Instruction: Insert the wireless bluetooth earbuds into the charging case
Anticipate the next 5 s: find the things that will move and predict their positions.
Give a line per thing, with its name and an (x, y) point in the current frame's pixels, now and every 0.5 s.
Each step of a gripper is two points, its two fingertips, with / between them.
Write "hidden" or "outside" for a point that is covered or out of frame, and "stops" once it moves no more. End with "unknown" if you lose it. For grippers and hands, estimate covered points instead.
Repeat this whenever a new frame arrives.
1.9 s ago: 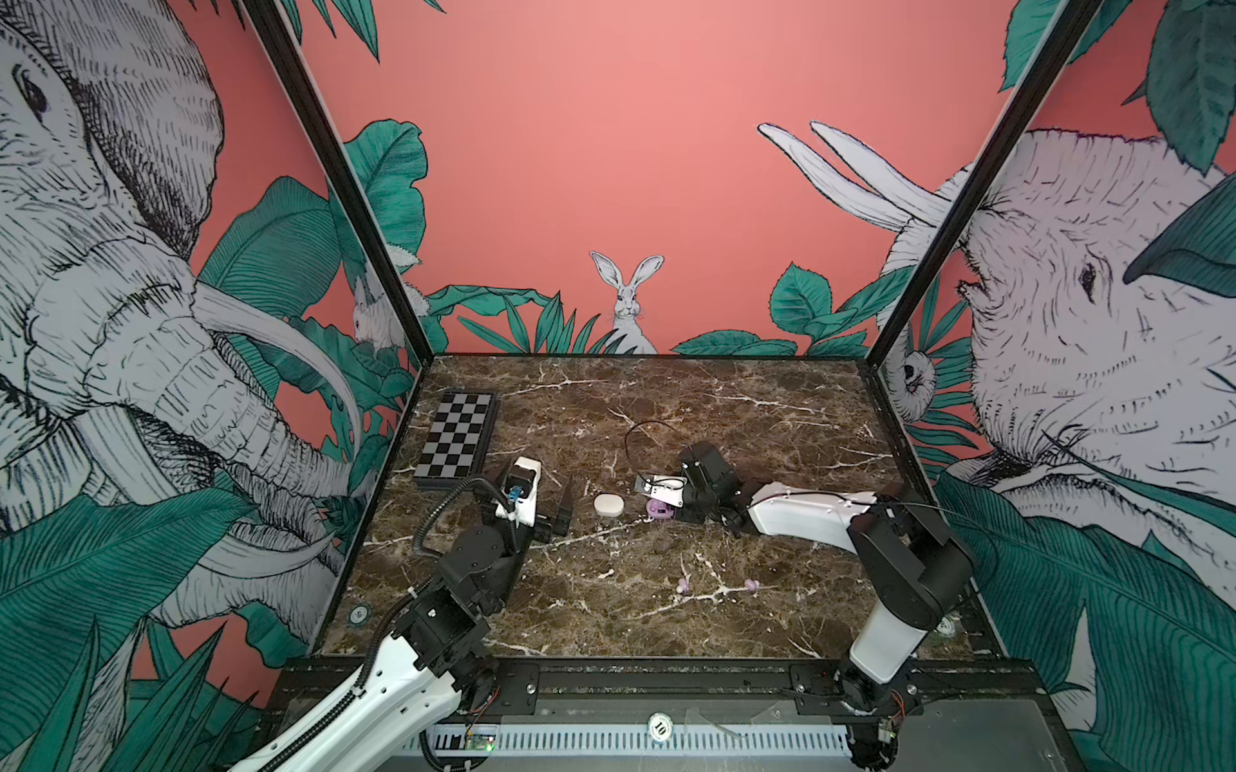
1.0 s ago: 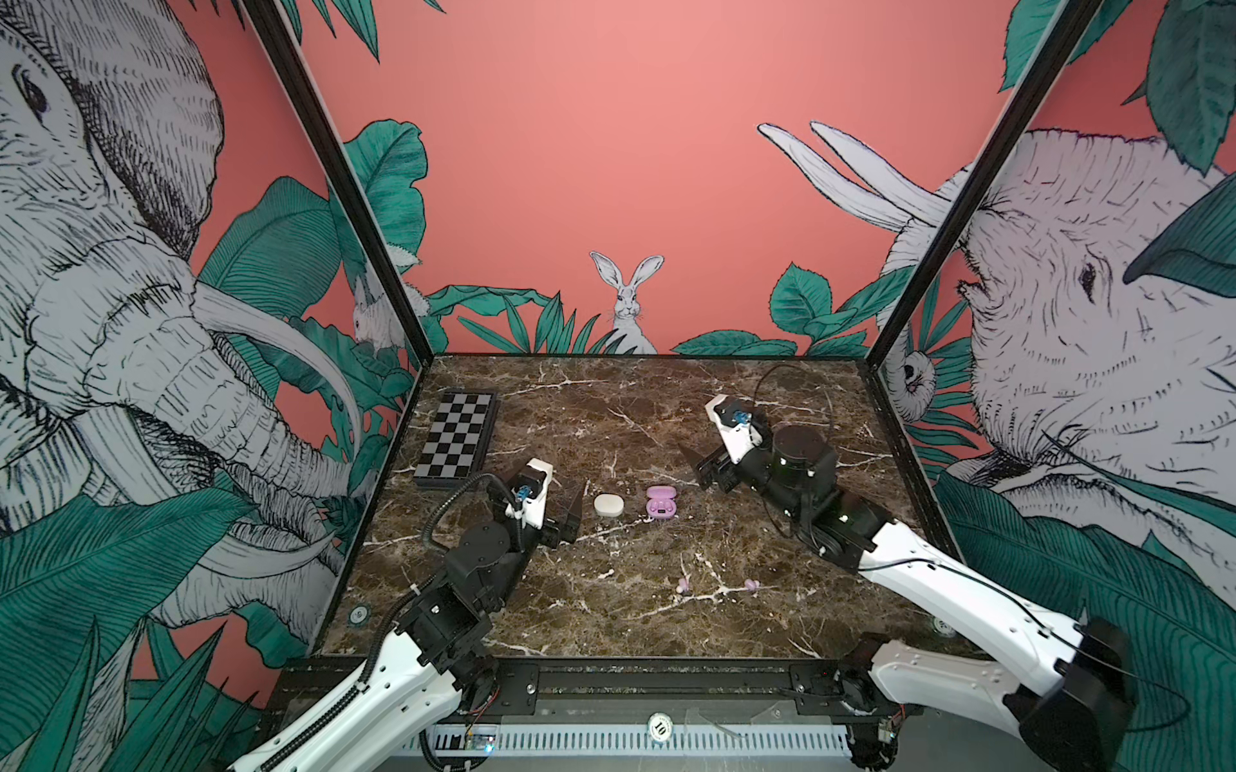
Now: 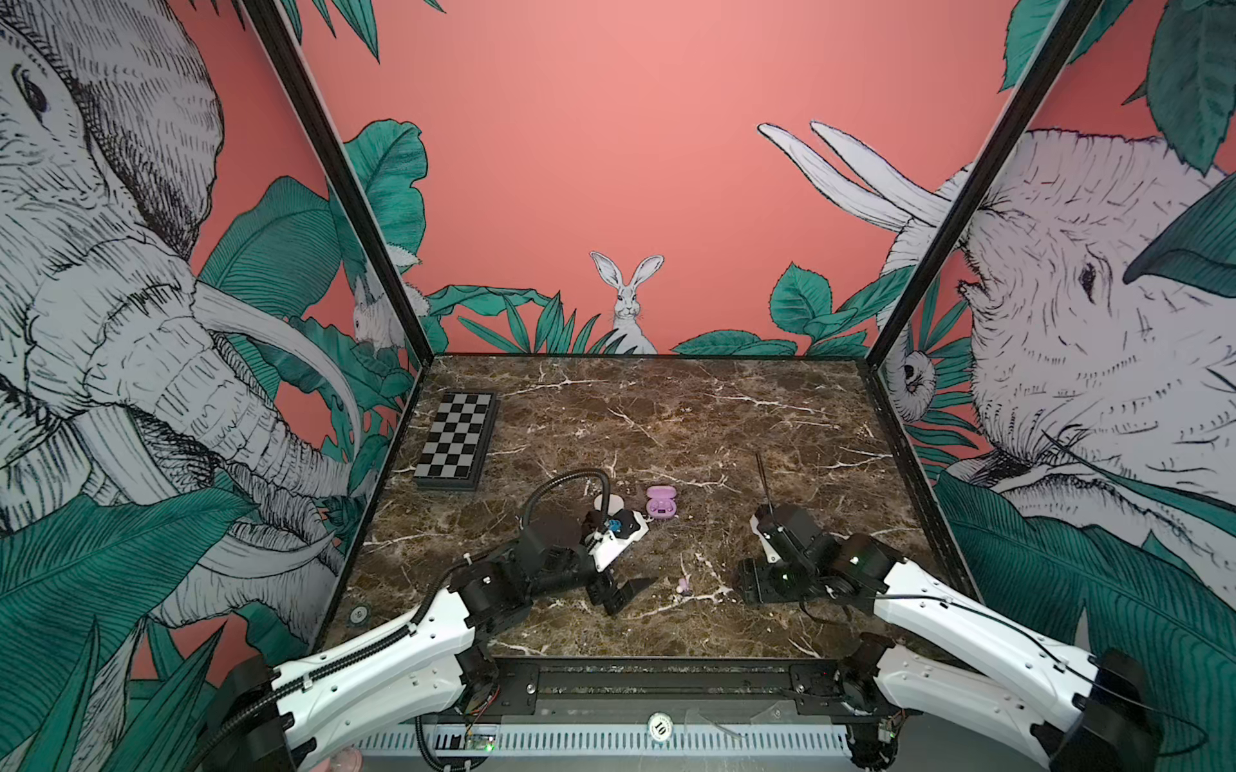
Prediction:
robot's left gripper: (628, 526)/(654, 577) (618, 526)/(647, 573) (614, 522)/(644, 568) (613, 521)/(644, 567) (613, 521)/(643, 567) (613, 521)/(643, 567) (613, 521)/(643, 567) (614, 519)/(645, 565) (614, 519)/(644, 565) (614, 519)/(644, 564) (593, 491)/(632, 533)
robot's right gripper: (735, 585)/(770, 583) (743, 589)/(766, 586) (744, 587)/(759, 584) (744, 582)/(757, 579) (746, 583)/(758, 581) (746, 584)/(757, 581) (747, 585)/(757, 582) (747, 584)/(757, 581) (747, 583)/(758, 580) (752, 582)/(758, 580) (720, 545)/(725, 544)

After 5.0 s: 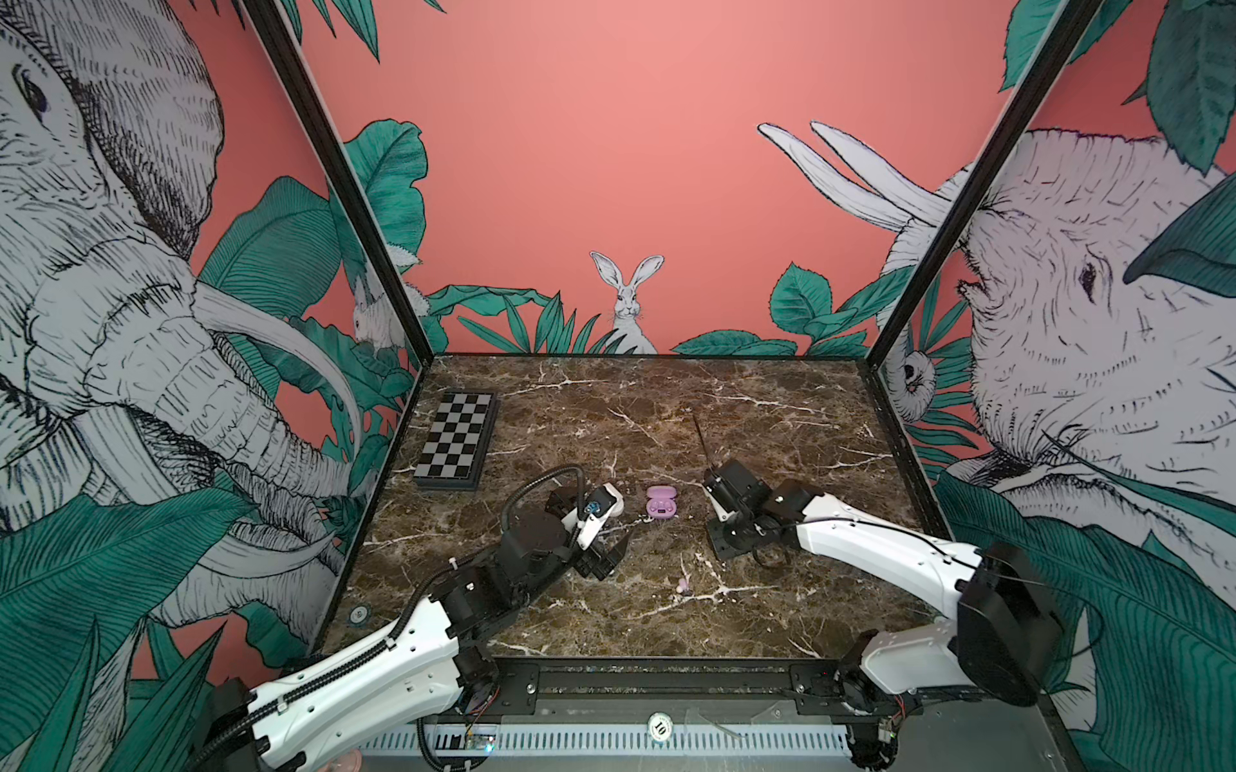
robot's left gripper: (590, 488)/(630, 530) (568, 477)/(613, 513) stops
robot's right gripper: (716, 543)/(721, 541) (674, 512)/(679, 510) (665, 506)/(670, 504) stops

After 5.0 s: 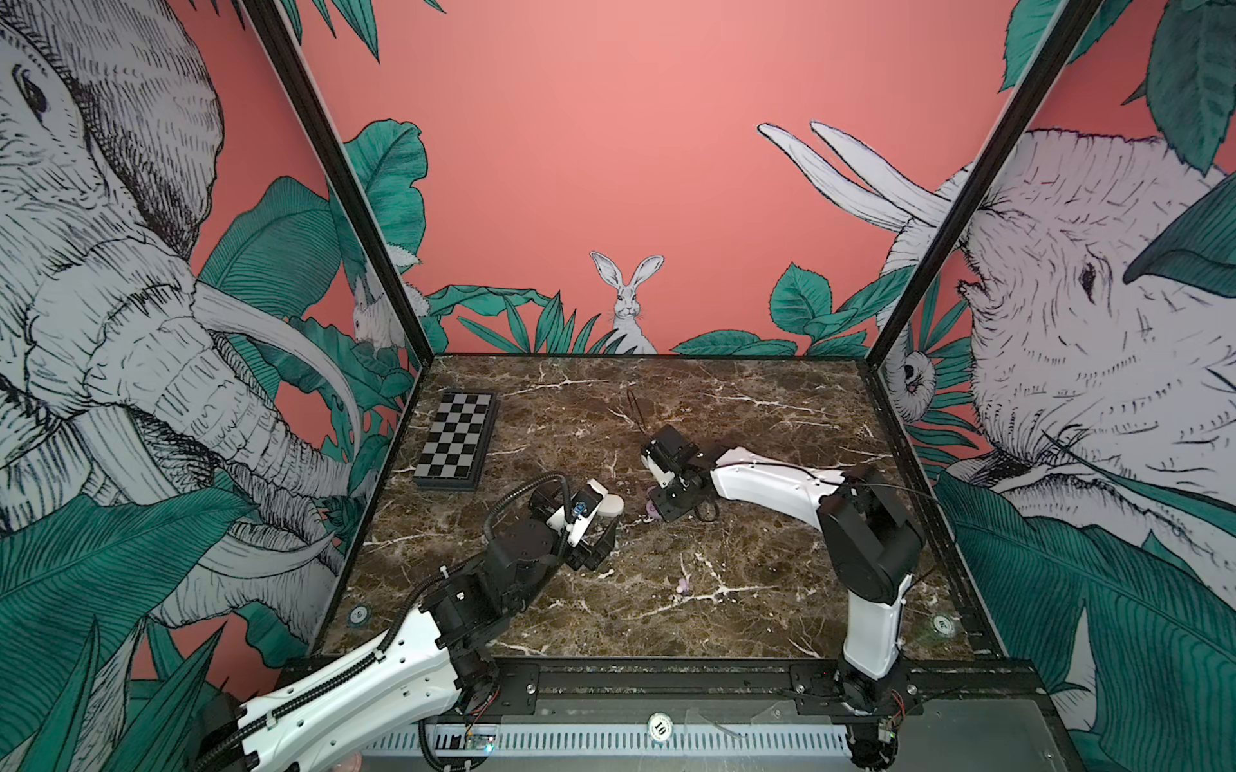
robot's left gripper: (572, 479)/(616, 516) (571, 478)/(615, 516) (569, 476)/(614, 512) (575, 479)/(618, 517) (619, 522)/(645, 576) (622, 529)/(646, 585) (619, 527)/(644, 581) (619, 526)/(644, 581) (619, 526)/(644, 581) (602, 505)/(635, 555) (585, 493)/(624, 538)
robot's right gripper: (661, 509)/(674, 501) (656, 509)/(696, 491) (680, 557)/(722, 546) (684, 588)/(708, 579) (680, 587)/(699, 579) (679, 588)/(694, 582) (678, 589)/(691, 584) (673, 585)/(682, 581) (673, 580)/(679, 578) (669, 550)/(674, 549) (650, 516)/(656, 515)

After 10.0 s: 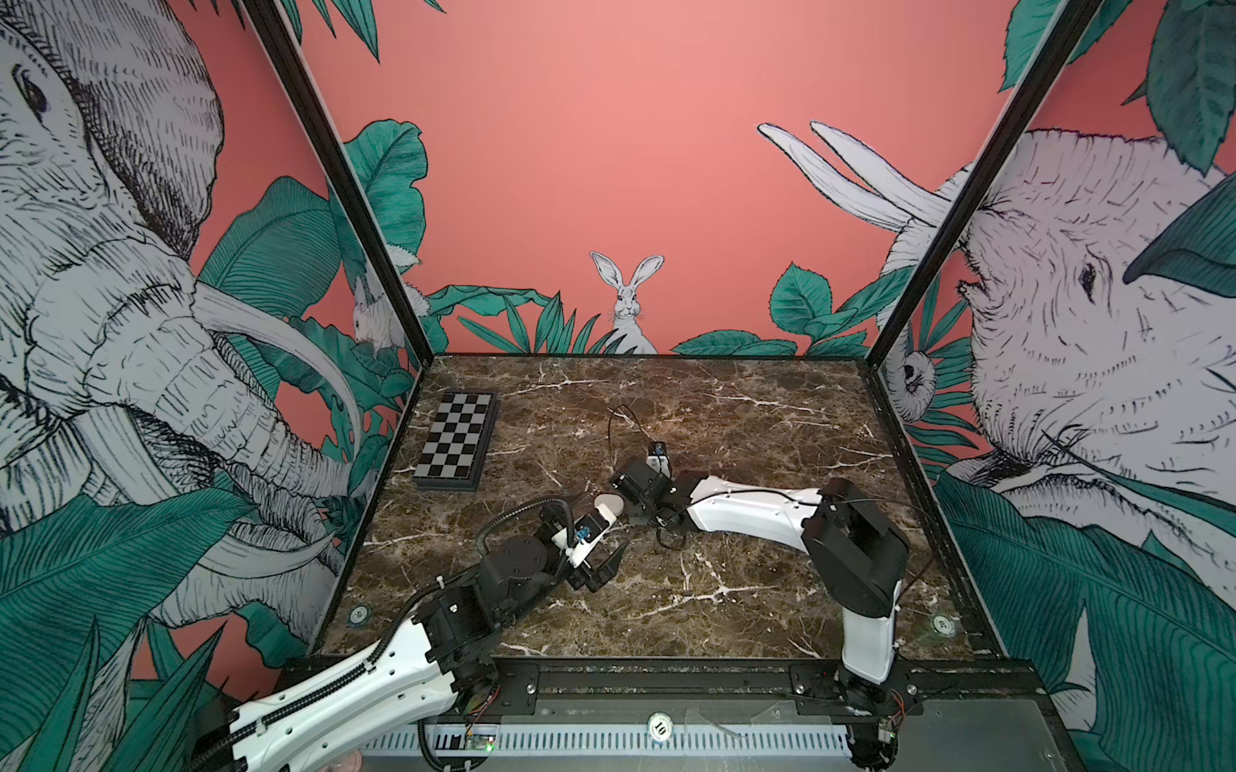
robot's left gripper: (588, 494)/(626, 540) (584, 491)/(624, 536) (582, 490)/(623, 534) (582, 490)/(623, 534) (583, 490)/(623, 535) (583, 490)/(624, 535) (582, 490)/(623, 534) (528, 472)/(581, 491) (469, 474)/(523, 476) (449, 480)/(499, 475) (463, 459)/(511, 458)
robot's right gripper: (643, 502)/(657, 503) (632, 471)/(674, 469) (631, 481)/(669, 476) (624, 491)/(661, 485) (621, 491)/(657, 486) (623, 501)/(658, 497) (629, 484)/(665, 477) (703, 469)/(748, 453) (817, 461)/(871, 464) (806, 477)/(854, 481) (810, 462)/(858, 469)

